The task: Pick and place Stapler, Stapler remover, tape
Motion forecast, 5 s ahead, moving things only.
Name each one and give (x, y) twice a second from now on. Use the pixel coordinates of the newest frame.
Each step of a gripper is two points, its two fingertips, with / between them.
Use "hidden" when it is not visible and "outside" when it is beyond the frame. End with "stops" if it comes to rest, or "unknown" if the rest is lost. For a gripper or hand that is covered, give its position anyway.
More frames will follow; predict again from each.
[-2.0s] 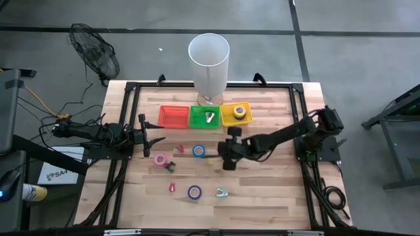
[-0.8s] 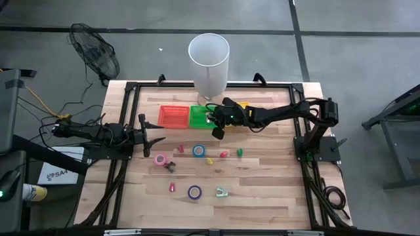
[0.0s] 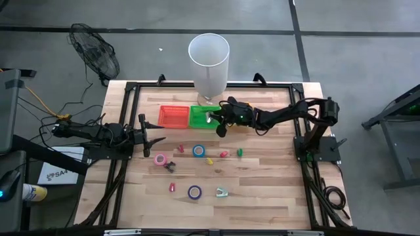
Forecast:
robot's right gripper: (210, 115)/(210, 114) (207, 115)/(208, 113) (209, 116)/(211, 112) (209, 116)/(213, 110) (214, 126)/(217, 119) (218, 146)/(219, 139) (226, 173)/(225, 165) (230, 189)/(229, 179) (228, 196)/(227, 184) (226, 201)/(225, 189) (222, 200)/(222, 187)

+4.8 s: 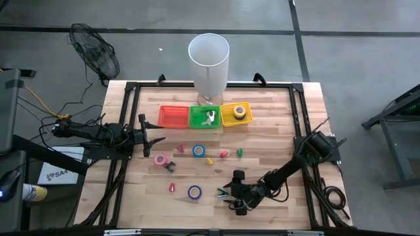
light blue staple remover: (222, 193) (222, 193) (221, 190) (216, 183) (203, 160) (198, 136) hidden hidden hidden hidden (205, 118)
robot's right gripper: (224, 201)/(223, 188) (221, 198)/(221, 186) (219, 192)/(220, 185) (214, 187)/(214, 183) (199, 161)/(200, 158) (197, 134)/(198, 130) (208, 119)/(210, 116) (208, 119)/(211, 115) (207, 120)/(212, 112) (231, 132)/(238, 124) (240, 152)/(249, 147)

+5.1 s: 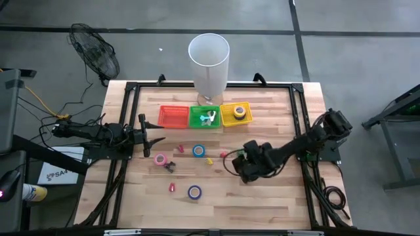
green mini stapler: (240, 153) (240, 153) hidden hidden hidden hidden (230, 153) (217, 147) (204, 144) (199, 146) (197, 148)
robot's left gripper: (164, 128)/(166, 137) (164, 128)/(166, 137) (164, 128)/(166, 137) (164, 128)/(166, 137) (164, 128)/(166, 137) (164, 128)/(166, 137) (165, 130)/(166, 140) (166, 134)/(166, 143) (171, 135)/(171, 145) (184, 140)/(184, 150) (196, 145)/(194, 155)
robot's right gripper: (240, 153)/(249, 149) (235, 154)/(243, 151) (237, 153)/(243, 150) (237, 154)/(242, 152) (237, 154)/(240, 152) (238, 155)/(240, 154) (233, 157)/(234, 155) (216, 147)/(217, 145) (203, 145)/(203, 142) (196, 149)/(196, 146) (195, 150)/(195, 148)

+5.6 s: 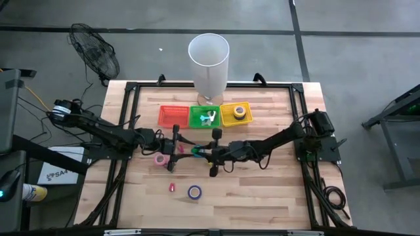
green mini stapler: (194, 151) (194, 149) (194, 149) (194, 149) (195, 146) (188, 133) hidden hidden hidden (180, 121) (180, 121)
robot's left gripper: (196, 144)/(195, 155) (196, 144)/(195, 154) (196, 147)/(196, 152) (196, 148)/(196, 151) (196, 146)/(196, 149) (191, 130)/(192, 132) (181, 118)/(182, 120) (181, 114)/(182, 117) (181, 114)/(183, 119) (184, 114)/(186, 123) (186, 116)/(187, 125)
robot's right gripper: (194, 151)/(195, 149) (194, 150)/(194, 147) (194, 150)/(194, 148) (194, 149)/(195, 146) (196, 146)/(197, 142) (204, 137)/(208, 130) (205, 137)/(209, 131) (205, 138)/(210, 132) (204, 143)/(208, 136) (210, 148)/(212, 141) (221, 154)/(221, 147)

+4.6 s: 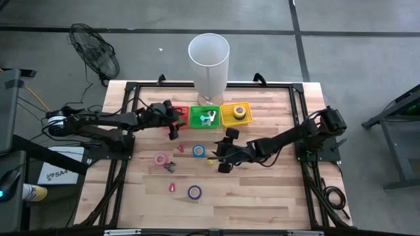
pink mini stapler: hidden hidden hidden hidden hidden hidden (214, 150) (199, 140) (197, 136) (194, 132) (194, 130)
robot's left gripper: (185, 114)/(187, 123) (187, 117)/(187, 126) (187, 118)/(187, 127) (187, 118)/(187, 127) (186, 118)/(187, 127) (186, 118)/(187, 127) (188, 119)/(188, 128) (193, 127)/(191, 138) (194, 127)/(193, 138) (194, 126)/(193, 136) (194, 123)/(193, 134)
robot's right gripper: (212, 151)/(214, 143) (223, 156)/(222, 149) (224, 153)/(222, 147) (226, 155)/(223, 148) (225, 158)/(222, 151) (225, 157)/(224, 155) (216, 151)/(216, 148) (199, 142)/(200, 139) (196, 138)/(197, 135) (195, 132)/(195, 129) (194, 131)/(194, 128)

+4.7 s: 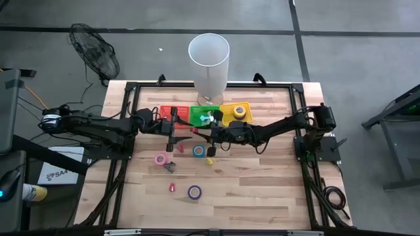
pink mini stapler: (194, 130) (194, 130) (194, 129) (194, 129) (194, 129) (193, 127) (187, 121) (176, 123) hidden hidden hidden
robot's left gripper: (194, 125)/(193, 136) (194, 123)/(193, 133) (194, 123)/(194, 133) (194, 127)/(194, 130) (194, 127)/(194, 131) (194, 127)/(194, 130) (187, 116)/(188, 119) (175, 114)/(177, 116) (173, 115)/(174, 117) (172, 114)/(175, 118) (174, 113)/(177, 120)
robot's right gripper: (194, 132)/(194, 129) (194, 131)/(194, 128) (194, 131)/(194, 128) (194, 131)/(194, 128) (194, 131)/(194, 128) (194, 130)/(197, 121) (200, 131)/(205, 122) (202, 136)/(205, 127) (202, 138)/(206, 129) (203, 139)/(206, 130) (205, 146)/(207, 137)

